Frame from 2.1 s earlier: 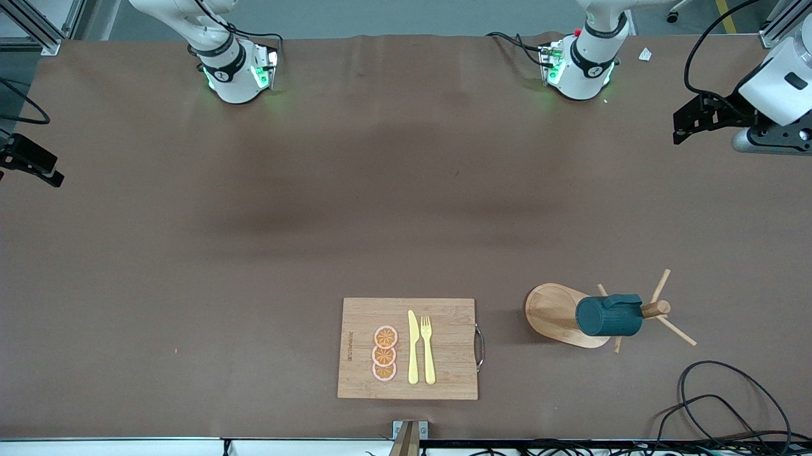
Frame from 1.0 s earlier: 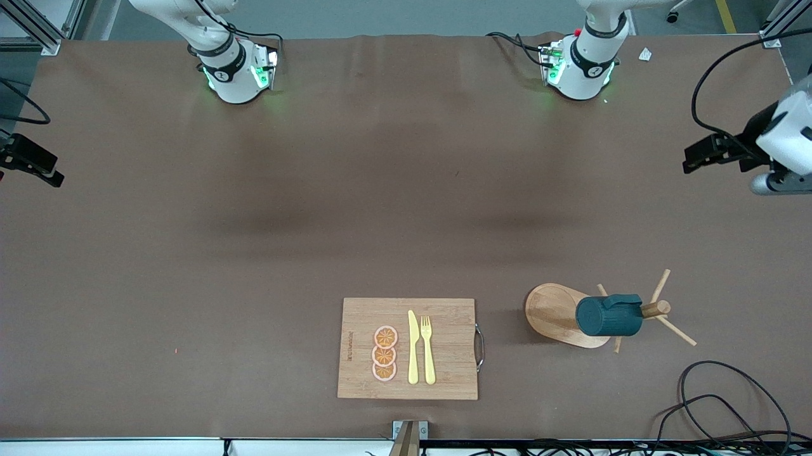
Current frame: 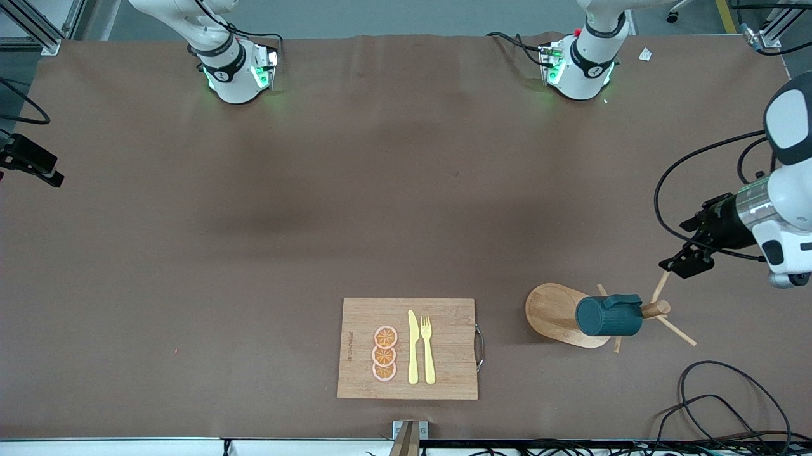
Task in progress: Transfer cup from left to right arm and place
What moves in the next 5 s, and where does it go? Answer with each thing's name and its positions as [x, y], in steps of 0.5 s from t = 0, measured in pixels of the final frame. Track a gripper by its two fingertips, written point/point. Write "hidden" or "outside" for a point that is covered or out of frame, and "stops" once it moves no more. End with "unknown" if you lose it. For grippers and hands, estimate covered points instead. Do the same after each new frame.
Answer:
dark teal cup: [609, 315] [609, 315] [609, 315] [609, 315] [609, 315] [607, 315] [601, 315] [574, 302] [510, 274] [469, 266] [431, 260]
robot's left gripper: [664, 267]/[682, 230] [644, 313]/[637, 269] [638, 324]/[624, 280] [626, 329]/[614, 286] [621, 332]/[609, 290] [615, 335]/[604, 294] [611, 337]/[601, 300] [586, 325]/[579, 286] [504, 291]/[517, 260] [442, 270]/[470, 250] [411, 263]/[442, 249]

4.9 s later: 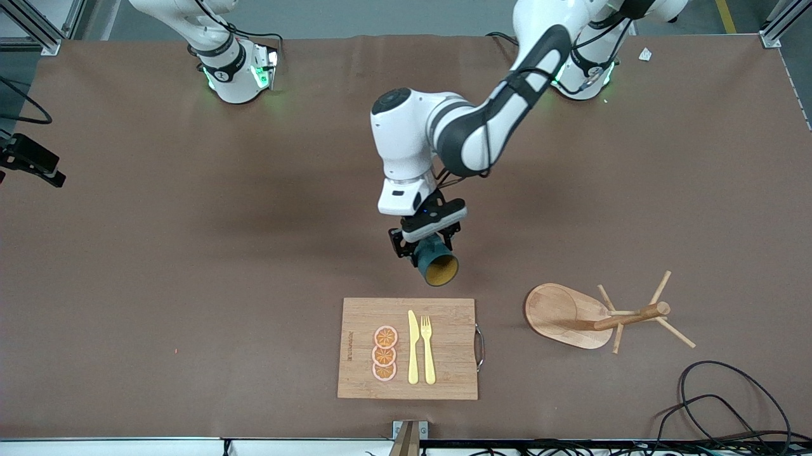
dark teal cup: [435, 261] [408, 254] [401, 244] [394, 235] [390, 230] stops
robot's left gripper: [415, 263]/[446, 249] [392, 256]/[423, 247] [381, 243]/[411, 235] [379, 238]/[408, 230] [378, 239]/[406, 232] [369, 227]/[401, 221] [369, 205]/[399, 195] [356, 172]/[385, 156] [396, 181]/[426, 154] [521, 231]/[552, 197] [581, 226]/[621, 199]
robot's right gripper: [4, 179]/[60, 182] [3, 179]/[60, 182] [3, 179]/[59, 182] [2, 179]/[59, 182] [2, 179]/[58, 182] [1, 179]/[58, 182] [1, 179]/[57, 182] [0, 179]/[57, 182] [1, 179]/[58, 182] [20, 189]/[76, 190] [108, 212]/[158, 211]

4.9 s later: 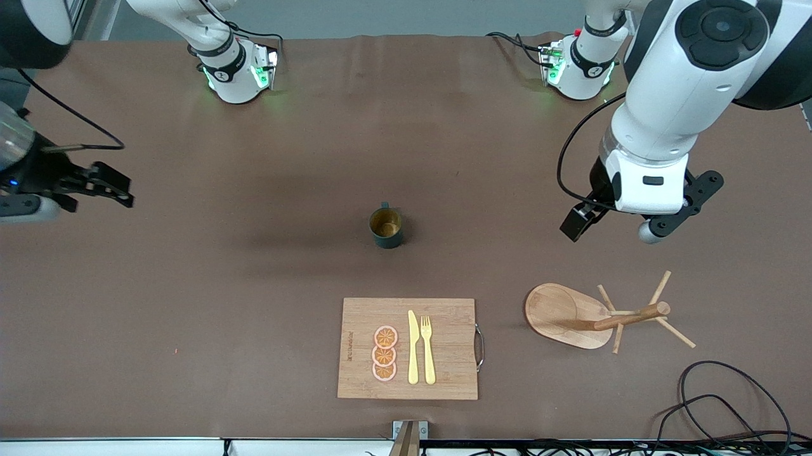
dark teal cup: [387, 228] [387, 228] [387, 228] [387, 228] [387, 228] [387, 228] [387, 228] [386, 229] [304, 256] [216, 285] [178, 290]
robot's left gripper: [573, 235]/[609, 204] [639, 218]/[690, 201] [702, 182]/[756, 176] [691, 145]/[745, 141] stops
robot's right gripper: [81, 207]/[132, 204] [191, 212]/[235, 222] [288, 213]/[325, 229] [351, 210]/[384, 227] [383, 214]/[413, 232] [389, 221]/[419, 238] [391, 232]/[410, 240] [389, 237]/[391, 238] [334, 258]/[335, 259] [225, 283]/[227, 283] [162, 291]/[164, 291]

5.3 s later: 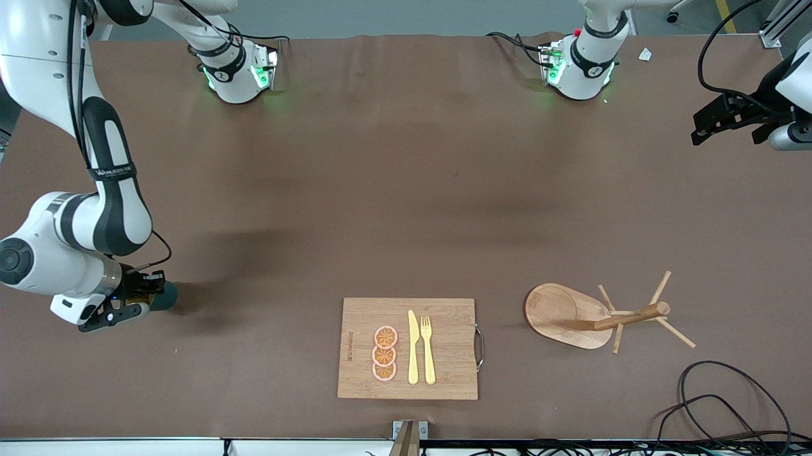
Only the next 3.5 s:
robot's right gripper: [157, 290]/[158, 289] [161, 288]/[168, 285] [117, 294]/[154, 283] [73, 260]/[117, 253] [36, 214]/[83, 214] [9, 185]/[61, 187] stops

